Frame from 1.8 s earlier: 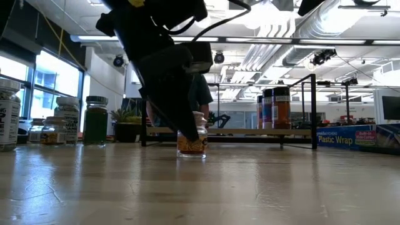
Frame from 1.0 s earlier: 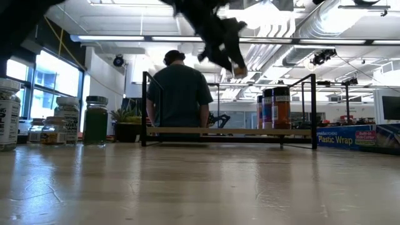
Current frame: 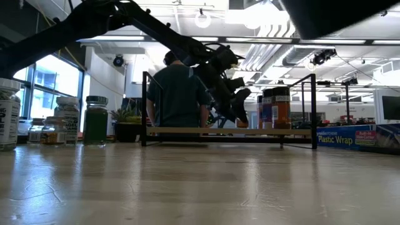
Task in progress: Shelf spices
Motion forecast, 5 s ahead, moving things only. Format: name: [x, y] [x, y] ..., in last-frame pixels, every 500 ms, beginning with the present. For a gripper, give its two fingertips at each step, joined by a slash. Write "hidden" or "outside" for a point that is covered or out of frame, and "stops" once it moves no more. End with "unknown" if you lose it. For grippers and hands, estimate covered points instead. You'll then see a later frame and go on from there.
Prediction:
small glass spice jar with barcode: hidden hidden hidden hidden hidden hidden hidden hidden hidden [252, 136] [234, 135]
robot's left gripper: [239, 121]/[247, 121] [235, 122]/[243, 122] [231, 124]/[239, 125] [223, 105]/[231, 105] [220, 41]/[230, 36] [228, 14]/[238, 5] [227, 13]/[237, 4] [227, 13]/[238, 4] [228, 11]/[239, 2] [215, 3]/outside outside
robot's right gripper: [311, 5]/[311, 6] [311, 6]/[311, 6] [311, 6]/[311, 6] outside/[325, 1] outside outside outside outside [344, 125]/[345, 129] [257, 125]/[261, 128] [280, 57]/[277, 66]

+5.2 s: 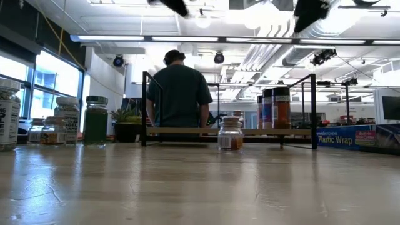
small glass spice jar with barcode: [231, 135] [231, 135] [231, 135] [237, 131] [242, 87] [238, 108] [239, 116] stops
robot's left gripper: [193, 20]/[199, 5] [207, 112]/[215, 104] [222, 139]/[237, 138] [234, 131]/[243, 129] [244, 73]/[252, 70] [236, 108]/[243, 106] [237, 106]/[246, 104] [240, 101]/[244, 99] [245, 112]/[245, 112] [244, 109]/[244, 109] [257, 35]/[257, 35]
robot's right gripper: [296, 19]/[295, 33] outside/[318, 15] [308, 3]/[314, 19] [305, 2]/[311, 18] [303, 3]/[310, 18] [299, 4]/[306, 19] [297, 5]/[305, 20] [297, 6]/[305, 20] [297, 7]/[306, 20] [298, 7]/[307, 21] outside/[360, 13]

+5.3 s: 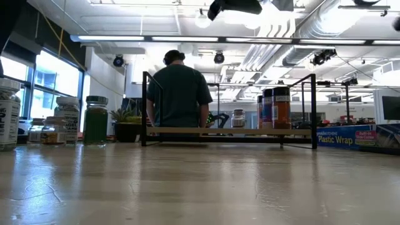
small glass spice jar with yellow label: [54, 131] [54, 131] [54, 131] [53, 131] [52, 131] [48, 131] [41, 131] [35, 131] [35, 131] [34, 131] [49, 102]
robot's left gripper: [261, 11]/[261, 11] [182, 23]/[182, 23] [69, 34]/[82, 30] [43, 92]/[58, 97] [49, 114]/[63, 120] [57, 125]/[68, 130] [58, 128]/[62, 129] [54, 103]/[58, 104] [38, 98]/[49, 99] [30, 117]/[42, 121] [37, 128]/[48, 131]
robot's right gripper: outside outside [314, 48]/[312, 63] [298, 38]/[298, 53] [298, 38]/[298, 53] [297, 37]/[298, 53] [297, 37]/[297, 53] [297, 37]/[297, 53] [295, 37]/[297, 53] stops

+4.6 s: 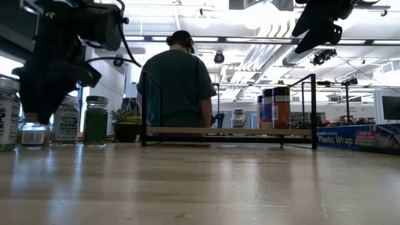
small glass spice jar with yellow label: [34, 131] [53, 95] [72, 58] [187, 74] [229, 109] [235, 117] [236, 117] [235, 117] [238, 117] [240, 117] [242, 117]
robot's left gripper: [32, 122]/[45, 126] [38, 128]/[47, 131] [64, 72]/[69, 67] [199, 69]/[207, 64] [230, 112]/[240, 111] [235, 113]/[246, 112] [232, 113]/[244, 111] [226, 100]/[236, 98] [228, 114]/[234, 113] [226, 113]/[232, 113] [229, 115]/[235, 114]
robot's right gripper: [293, 38]/[296, 53] [292, 37]/[295, 52] [291, 37]/[294, 52] [294, 7]/[299, 24] outside outside/[304, 2] stops

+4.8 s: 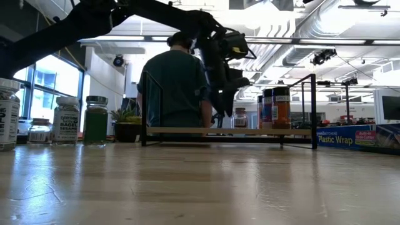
robot's left gripper: [225, 115]/[231, 115] [234, 113]/[240, 113] [225, 111]/[230, 112] [204, 99]/[209, 99] [178, 10]/[180, 8] [85, 25]/[94, 20] [43, 75]/[51, 74] [28, 102]/[31, 105] [39, 112]/[43, 117] [50, 116]/[51, 121] [57, 107]/[61, 112]
robot's right gripper: outside/[303, 2] outside/[303, 2] outside/[303, 2] outside/[303, 2] outside outside stops

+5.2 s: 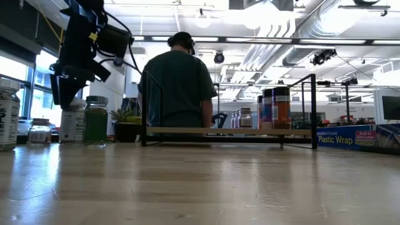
small glass spice jar with barcode: [39, 131] [39, 131] [39, 131] [36, 122] [35, 116] [48, 124] [61, 133] [64, 137] [63, 137] [63, 137] [67, 137]
robot's left gripper: [58, 104]/[64, 109] [39, 111]/[45, 117] [38, 124]/[44, 130] [39, 127]/[46, 131] [50, 91]/[55, 92] [97, 40]/[100, 37] [67, 59]/[74, 57] [55, 113]/[72, 114] [65, 121]/[79, 124] [66, 130]/[81, 134] [74, 135]/[94, 131]

